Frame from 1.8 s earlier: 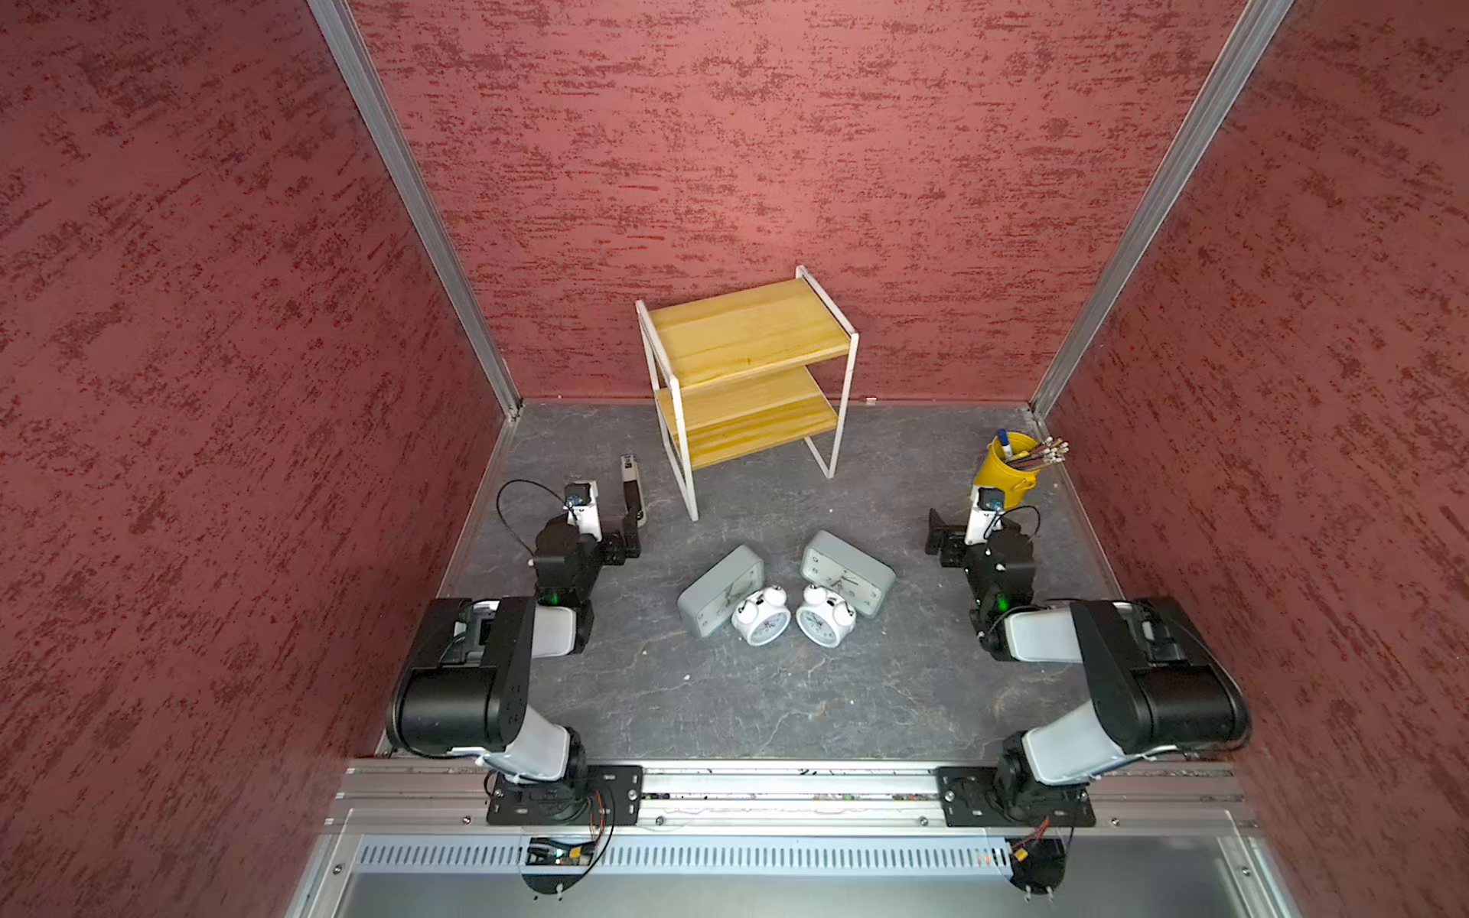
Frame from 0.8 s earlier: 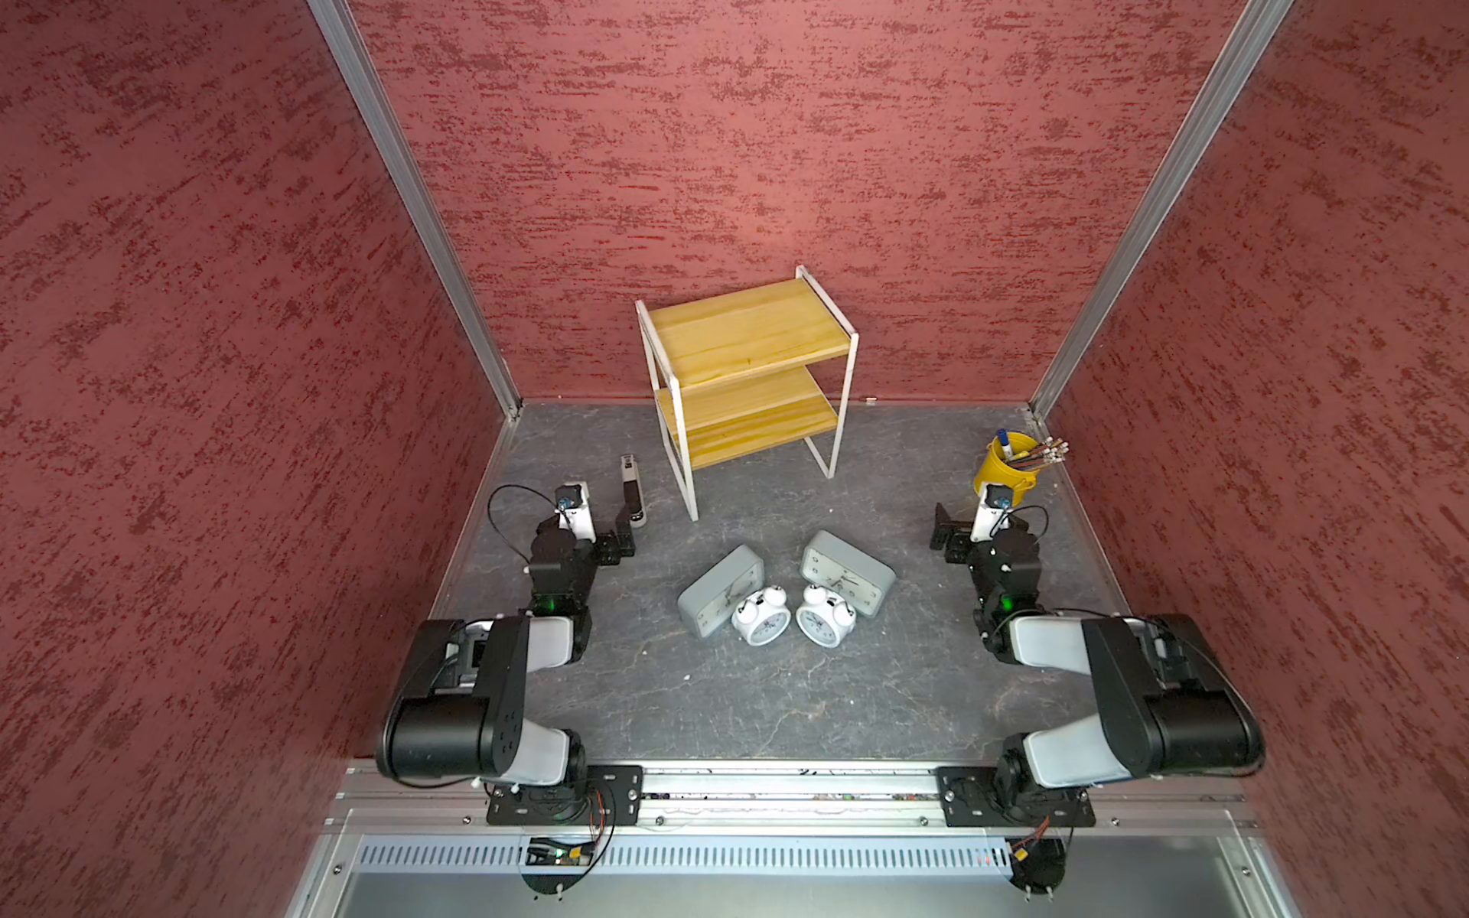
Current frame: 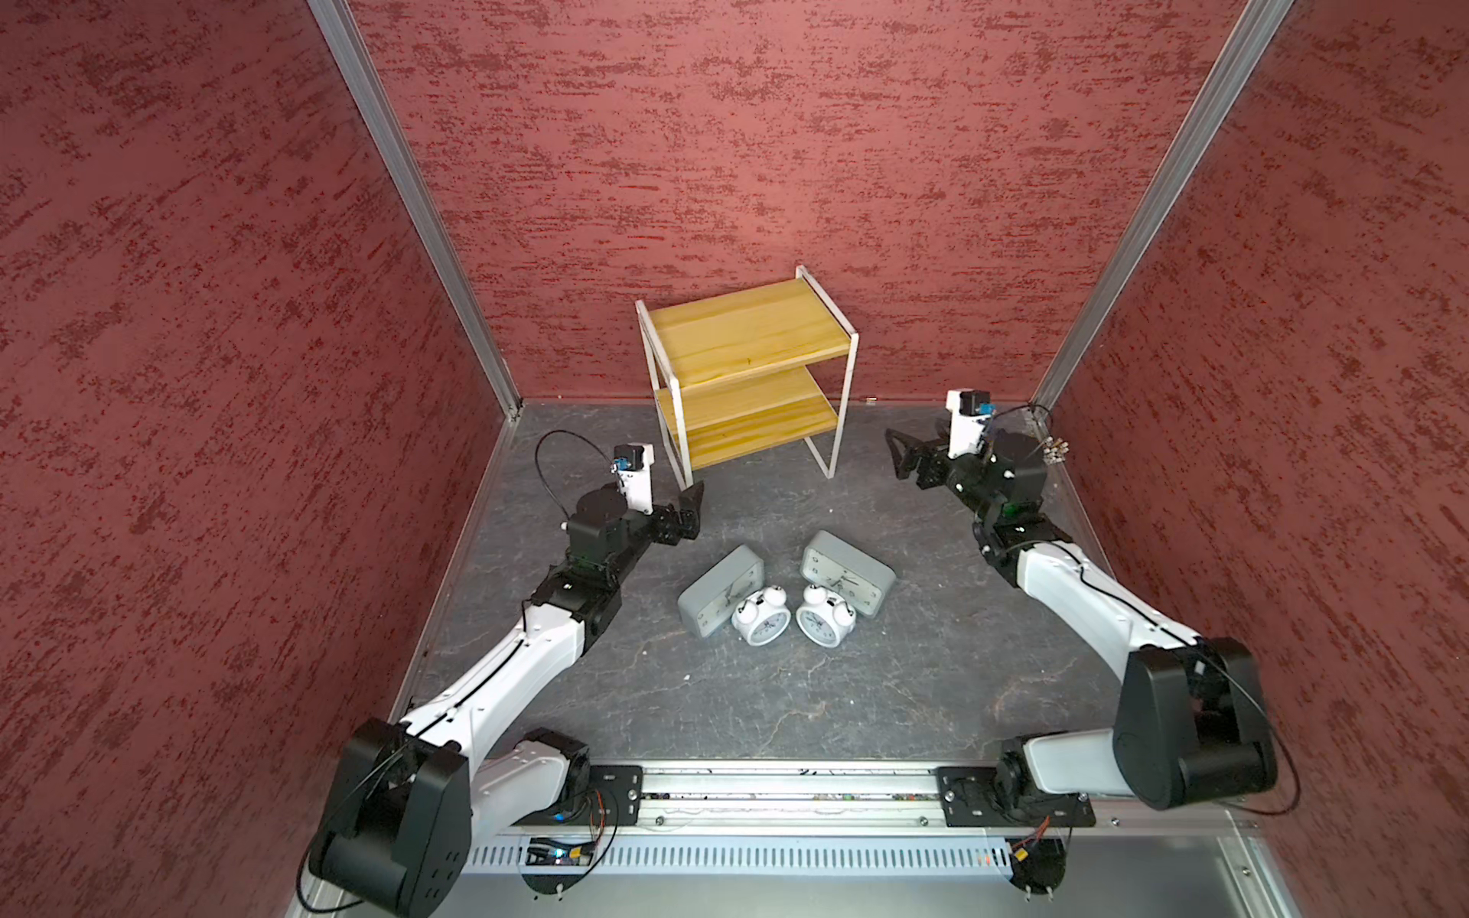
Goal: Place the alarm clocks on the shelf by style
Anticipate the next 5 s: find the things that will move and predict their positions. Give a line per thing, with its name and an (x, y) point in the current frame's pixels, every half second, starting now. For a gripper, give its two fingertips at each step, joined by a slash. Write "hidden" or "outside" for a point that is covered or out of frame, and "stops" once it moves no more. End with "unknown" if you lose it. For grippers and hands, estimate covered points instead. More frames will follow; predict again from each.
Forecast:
wooden two-tier shelf: (748, 383) (748, 383) (748, 383) (748, 383) (765, 385) (786, 396) (803, 407) stops
robot's left gripper: (647, 477)/(701, 485) (668, 463)/(707, 467) (681, 444)/(703, 446) (682, 438)/(696, 438) (690, 438)/(695, 439) (703, 439)/(708, 441) (708, 443)/(713, 445) (690, 454)/(722, 462) (696, 531)/(743, 543) (699, 569)/(744, 586) (698, 573)/(738, 589)
robot's right gripper: (888, 431)/(934, 422) (839, 405)/(868, 393) (835, 382)/(853, 374) (843, 373)/(848, 371) (854, 382)/(859, 380) (879, 415)/(885, 413) (888, 434)/(894, 432) (864, 449)/(899, 439) (881, 474)/(925, 460) (886, 496)/(931, 481) (885, 497)/(930, 483)

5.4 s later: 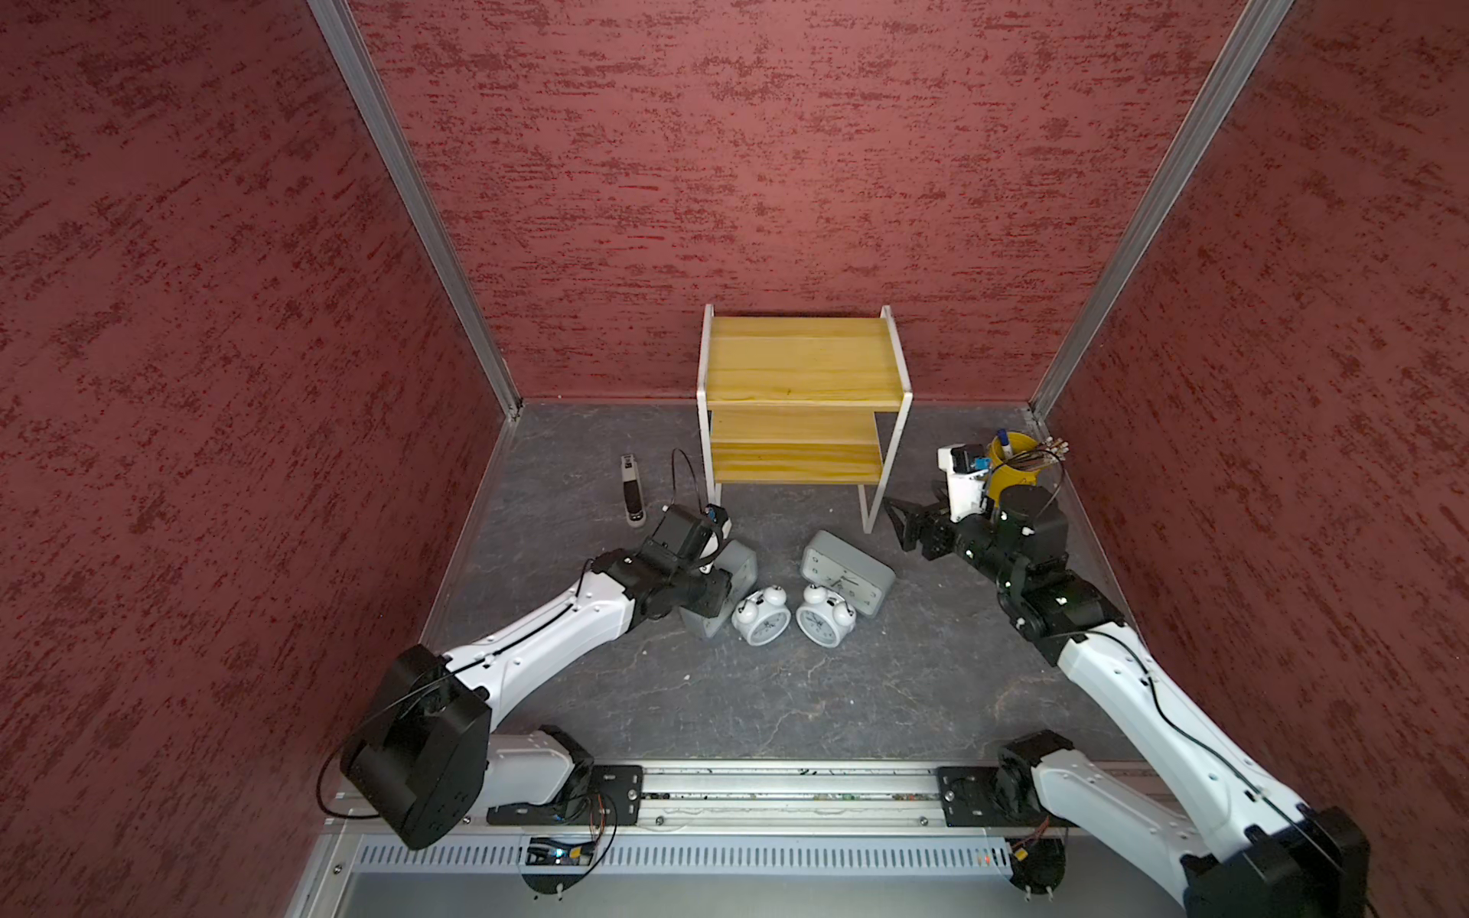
grey rectangular alarm clock: (718, 588) (711, 579) (741, 535) (784, 528) (803, 529) (807, 532) (811, 522) (812, 508) stops
robot's left gripper: (702, 578)/(728, 590) (695, 569)/(718, 579) (719, 523)/(740, 539) (765, 505)/(779, 527) (792, 508)/(800, 535) (794, 507)/(801, 534) (793, 500)/(800, 525) (735, 464)/(764, 507) (735, 475)/(756, 525) (758, 483)/(770, 538) (762, 495)/(768, 527)
robot's right gripper: (884, 501)/(928, 487) (885, 502)/(928, 485) (853, 534)/(879, 498) (835, 524)/(852, 475) (834, 531)/(843, 479) (835, 529)/(838, 496) (837, 522)/(839, 496) (841, 498)/(847, 474) (845, 491)/(845, 465) stops

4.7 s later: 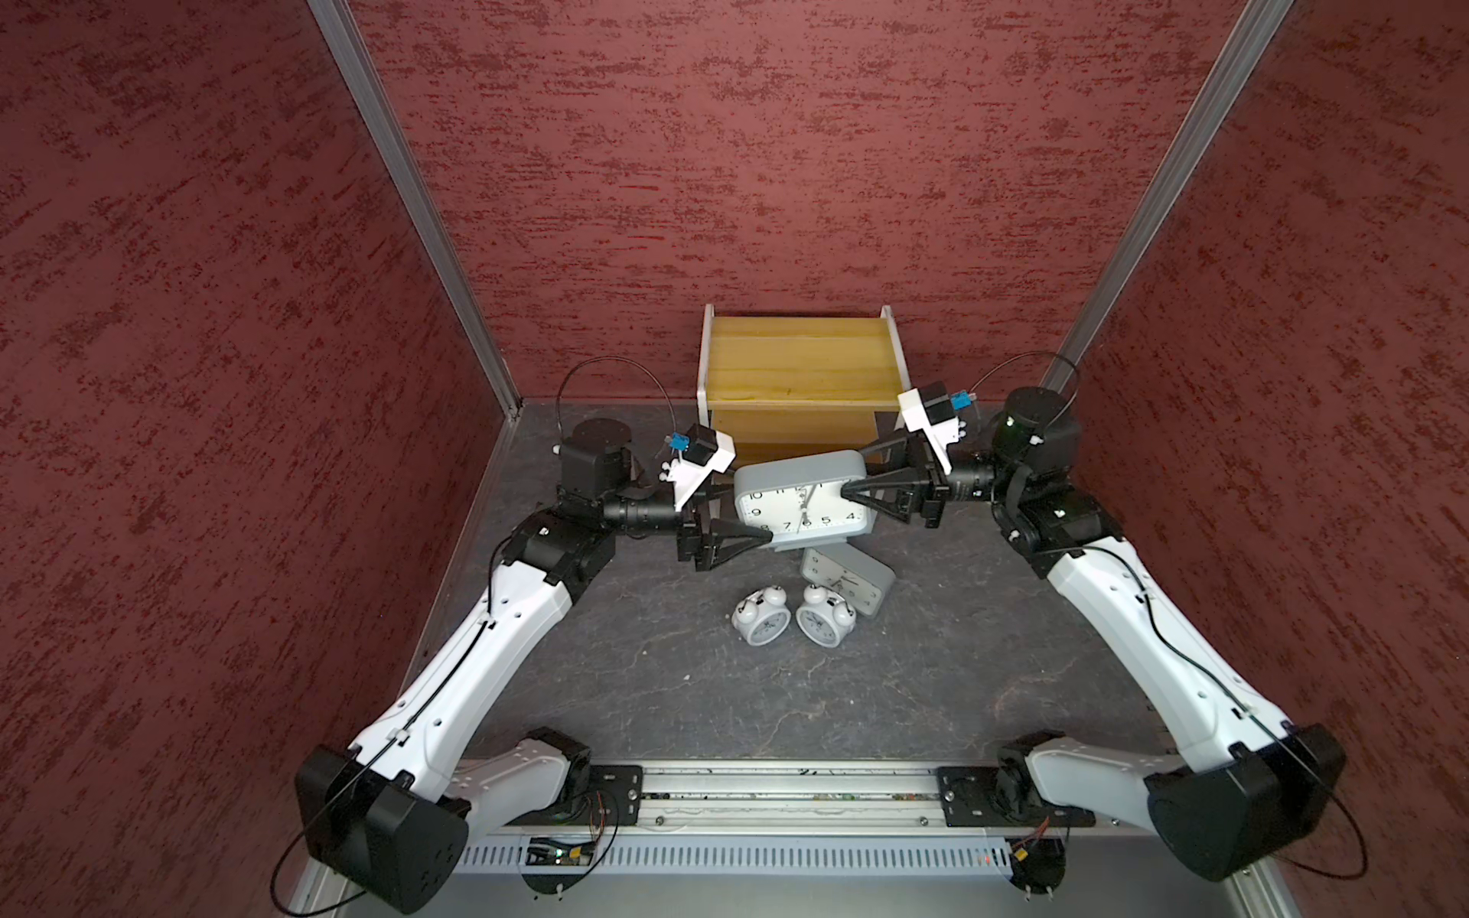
grey rectangular alarm clock: (803, 500) (799, 499) (786, 494) (716, 493) (704, 472) (695, 449) (687, 426) (717, 425) (735, 420) stops
robot's left gripper: (759, 485)/(770, 535) (762, 500)/(766, 525) (747, 496)/(756, 518) (677, 499)/(696, 517) (597, 467)/(622, 476) (612, 428)/(634, 434) (656, 426)/(673, 438) (691, 423)/(704, 438) (708, 408)/(718, 424) stops
robot's right gripper: (842, 488)/(839, 462) (841, 489)/(838, 462) (838, 480)/(846, 438) (869, 449)/(904, 425) (883, 448)/(918, 433) (886, 432)/(907, 425) (887, 420)/(894, 417) stops

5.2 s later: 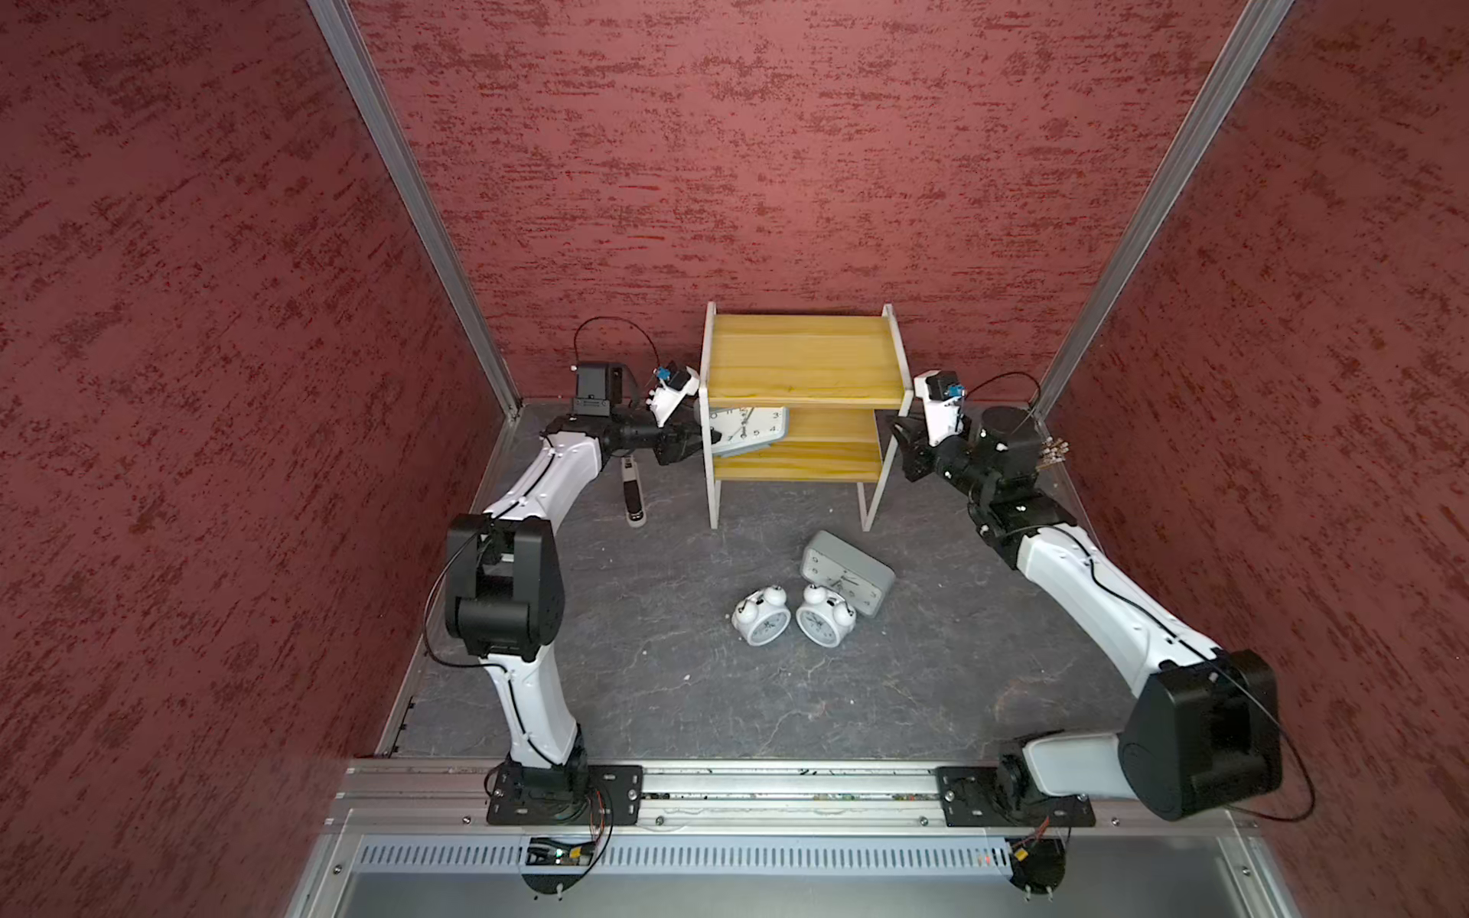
robot's left gripper: (713, 422)/(721, 437) (712, 427)/(724, 449) (698, 420)/(720, 451) (688, 423)/(709, 450) (694, 435)/(703, 446) (707, 434)/(714, 443) (696, 421)/(720, 445) (653, 420)/(695, 449) (656, 459)/(703, 477) (675, 493)/(716, 511) (678, 501)/(718, 520)
robot's right gripper: (887, 418)/(893, 416) (887, 419)/(893, 417) (887, 420)/(892, 417) (886, 420)/(892, 417) (887, 420)/(892, 417) (887, 422)/(892, 419) (882, 430)/(900, 422) (890, 474)/(930, 454) (878, 546)/(916, 531) (863, 584)/(905, 568) (859, 587)/(896, 570)

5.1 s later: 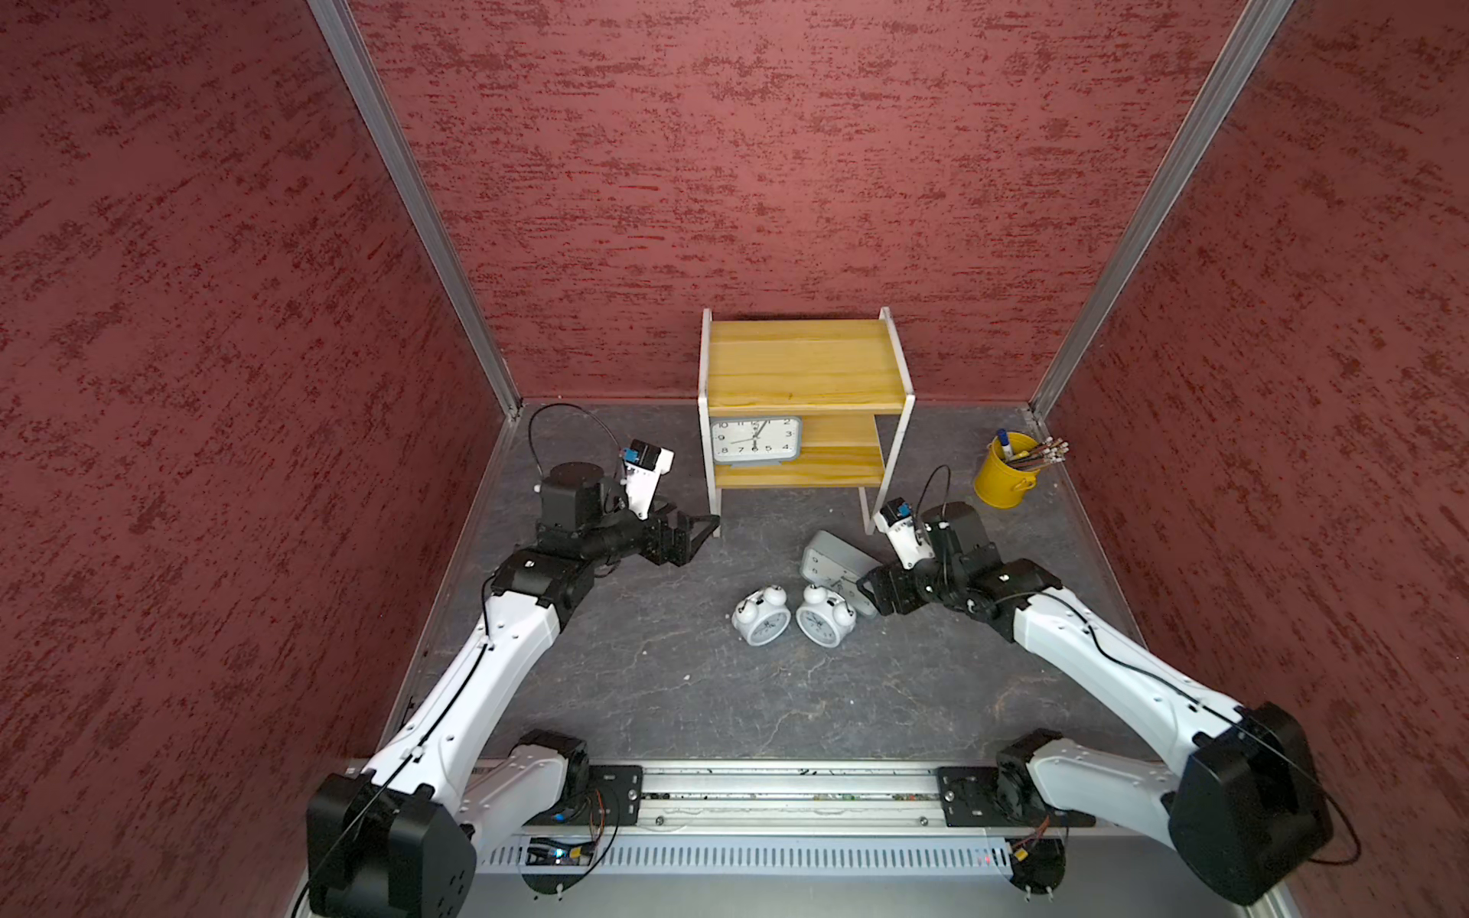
grey rectangular alarm clock: (849, 571) (849, 571) (849, 571) (850, 563) (850, 544) (834, 536) (824, 539) (817, 539) (812, 543) (809, 525) (809, 490)
robot's left gripper: (678, 501)/(718, 521) (679, 503)/(718, 521) (678, 504)/(718, 522) (679, 503)/(718, 523) (727, 510)/(759, 550) (777, 479)/(793, 533) (775, 484)/(781, 538) (780, 492)/(782, 540) (780, 509)/(780, 529) (775, 495)/(778, 516) (761, 462)/(767, 484)
robot's right gripper: (858, 586)/(895, 568) (857, 586)/(887, 570) (860, 587)/(888, 572) (866, 587)/(885, 576) (873, 562)/(892, 549) (866, 558)/(880, 539) (859, 562)/(869, 539) (853, 561)/(862, 537) (853, 562)/(862, 539) (848, 551)/(869, 514) (867, 499)/(892, 463)

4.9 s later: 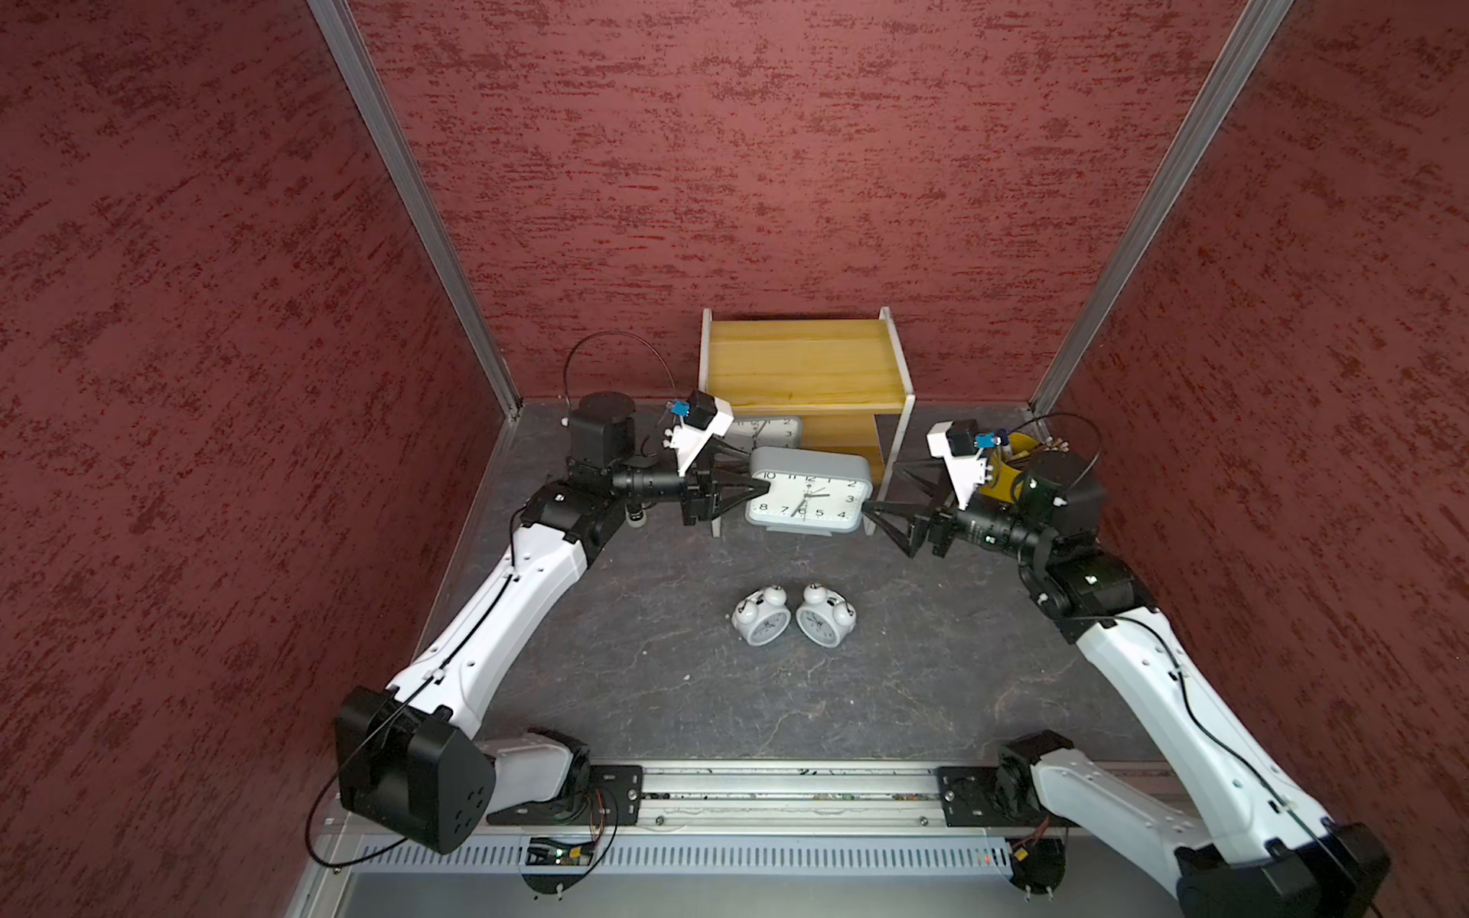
grey rectangular alarm clock: (808, 491) (816, 488) (822, 493) (825, 493) (845, 447) (892, 364) (935, 373) (974, 384) (944, 429) (912, 428) (893, 427)
robot's left gripper: (761, 464)/(767, 485) (766, 459)/(771, 481) (773, 464)/(777, 486) (776, 464)/(779, 485) (714, 413)/(737, 450) (682, 417)/(717, 441) (696, 432)/(717, 444) (694, 427)/(712, 436) (685, 423)/(702, 430) stops
robot's right gripper: (864, 505)/(893, 468) (865, 501)/(876, 464) (865, 506)/(869, 474) (864, 500)/(867, 480) (879, 470)/(883, 451) (943, 362)/(956, 344) (1008, 337)/(1031, 332) (993, 392)/(1017, 391) (963, 433)/(983, 429) (929, 435)/(946, 425) (907, 430)/(921, 416)

